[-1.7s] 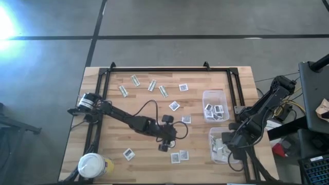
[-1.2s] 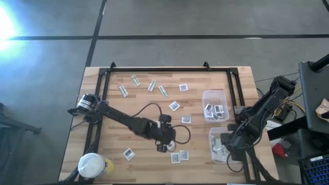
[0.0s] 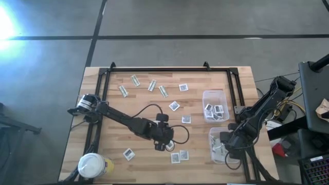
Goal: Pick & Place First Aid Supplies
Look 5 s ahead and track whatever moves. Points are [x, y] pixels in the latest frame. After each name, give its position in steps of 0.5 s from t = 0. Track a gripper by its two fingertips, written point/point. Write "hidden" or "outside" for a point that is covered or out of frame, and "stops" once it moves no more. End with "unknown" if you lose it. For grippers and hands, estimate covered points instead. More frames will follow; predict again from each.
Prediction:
robot's left gripper: [170, 129]/[169, 135] [170, 129]/[169, 135] [170, 128]/[169, 135] [168, 125]/[168, 131] [164, 128]/[163, 134] [163, 132]/[162, 138] [156, 133]/[155, 140] [155, 132]/[154, 139] [151, 131]/[150, 138] stops
robot's right gripper: [230, 146]/[230, 146] [231, 147]/[231, 144] [234, 151]/[234, 146] [232, 149]/[232, 145] [219, 146]/[218, 142] [199, 130]/[199, 126] [194, 114]/[195, 110] [190, 111]/[190, 107] [186, 116]/[186, 113] [186, 118]/[186, 114] [188, 118]/[188, 115]

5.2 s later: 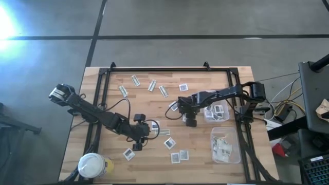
square white wipe packet: [187, 118] [192, 117] [201, 110] [208, 110] [210, 111] [210, 112] [210, 113] [210, 113] [210, 113] [210, 113] hidden
wrapped adhesive bandage: [162, 132] [162, 132] [162, 132] [162, 132] [162, 132] [162, 132] [163, 131] [162, 126] [161, 122] stops
robot's left gripper: [150, 132]/[150, 138] [150, 132]/[150, 138] [150, 132]/[150, 138] [151, 128]/[151, 134] [154, 130]/[154, 136] [156, 128]/[155, 134] [157, 123]/[158, 129] [155, 120]/[155, 123] [155, 121]/[155, 121] [157, 124]/[157, 124] [154, 124]/[154, 124]
robot's right gripper: [188, 117]/[188, 116] [192, 117]/[192, 117] [203, 105]/[203, 105] [215, 99]/[215, 99] [217, 103]/[217, 103] [217, 103]/[218, 102] [217, 104]/[219, 101] [217, 104]/[219, 101] [217, 110]/[219, 108] [217, 115]/[218, 114] [211, 119]/[211, 118]

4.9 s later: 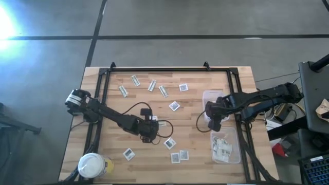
square white wipe packet: [154, 120] [154, 120] [154, 120] hidden hidden hidden hidden [175, 128] [179, 128] [179, 128] hidden
wrapped adhesive bandage: [159, 123] [159, 123] [159, 123] [158, 118] [156, 114] [156, 116] [157, 118] stops
robot's left gripper: [154, 124]/[154, 124] [154, 123]/[154, 128] [156, 119]/[156, 125] [154, 116]/[155, 121] [151, 115]/[151, 115] [155, 120]/[155, 120] [165, 127]/[165, 127] [174, 131]/[174, 131] [177, 132]/[177, 132] [177, 131]/[177, 131] [177, 128]/[177, 128]
robot's right gripper: [212, 118]/[213, 117] [210, 120]/[211, 118] [210, 120]/[210, 119] [210, 120]/[210, 119] [210, 120]/[211, 119] [209, 126]/[210, 124] [200, 141]/[200, 139] [194, 138]/[193, 135] [183, 132]/[182, 125] [181, 132]/[180, 128] [184, 129]/[184, 129]

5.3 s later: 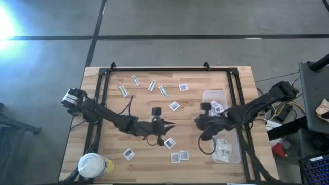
square white wipe packet: hidden [209, 107] hidden hidden hidden hidden hidden [214, 101] stops
wrapped adhesive bandage: [157, 120] [157, 120] [157, 120] [157, 119] [157, 119] [156, 119] [154, 117] [160, 123] [166, 130] [172, 137] [177, 142]
robot's left gripper: [175, 124]/[175, 125] [162, 111]/[164, 117] [157, 120]/[157, 126] [152, 117]/[151, 123] [151, 117]/[151, 122] [150, 117]/[151, 121] [151, 120]/[151, 120] [159, 125]/[159, 125] [166, 133]/[166, 133] [173, 141]/[173, 141] [177, 143]/[177, 143]
robot's right gripper: [194, 121]/[194, 121] [213, 101]/[213, 101] [216, 106]/[216, 106] [216, 110]/[216, 110] [217, 111]/[218, 108] [217, 111]/[218, 108] [217, 111]/[218, 109] [217, 118]/[218, 117] [199, 139]/[199, 137] [186, 147]/[184, 143] [183, 148]/[179, 142]

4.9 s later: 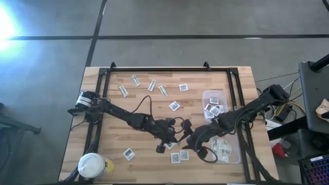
wrapped adhesive bandage: [177, 142] hidden hidden hidden hidden hidden hidden hidden [218, 142] stops
robot's left gripper: [177, 142]/[177, 142] [177, 143]/[177, 143] [178, 142]/[178, 142] [177, 135]/[176, 140] [165, 120]/[165, 126] [153, 116]/[153, 122] [141, 107]/[142, 112] [133, 102]/[135, 106] [129, 93]/[132, 96] [127, 91]/[132, 94] [124, 93]/[129, 96]
robot's right gripper: [183, 148]/[179, 142] [182, 147]/[179, 143] [183, 146]/[183, 146] [197, 141]/[197, 141] [215, 139]/[215, 139] [226, 141]/[226, 141] [227, 143]/[227, 140] [224, 144]/[224, 139] [218, 135]/[218, 132] stops

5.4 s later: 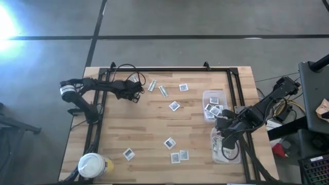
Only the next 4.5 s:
wrapped adhesive bandage: hidden hidden hidden hidden [156, 106] [171, 117] [190, 128] [197, 132] stops
robot's left gripper: [123, 92]/[128, 95] [122, 95]/[127, 97] [124, 96]/[125, 97] [129, 96]/[129, 96] [148, 105]/[148, 105] [166, 119]/[166, 119] [186, 130]/[186, 130] [191, 134]/[191, 134] [192, 133]/[192, 133] [189, 130]/[189, 132]
robot's right gripper: [218, 134]/[218, 131] [218, 134]/[218, 132] [216, 135]/[216, 133] [216, 135]/[216, 134] [212, 141]/[212, 139] [204, 140]/[203, 135] [201, 135]/[200, 129] [200, 134]/[200, 127] [201, 133]/[201, 132] [205, 131]/[205, 131]

